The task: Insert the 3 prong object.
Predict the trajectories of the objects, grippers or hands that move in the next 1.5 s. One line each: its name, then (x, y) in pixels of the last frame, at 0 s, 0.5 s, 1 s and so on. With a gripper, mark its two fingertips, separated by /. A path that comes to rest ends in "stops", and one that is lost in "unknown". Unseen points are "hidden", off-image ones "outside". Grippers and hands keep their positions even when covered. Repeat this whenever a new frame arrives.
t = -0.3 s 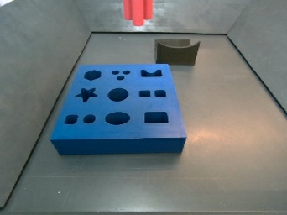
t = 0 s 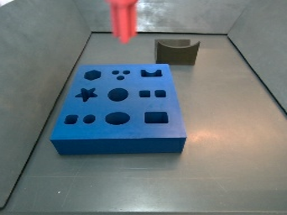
red three-prong peg: (123, 16) (112, 30) (121, 46) (120, 51)
robot gripper: outside (96, 27)/(128, 26) (106, 44)/(135, 44) (106, 49)/(134, 50)

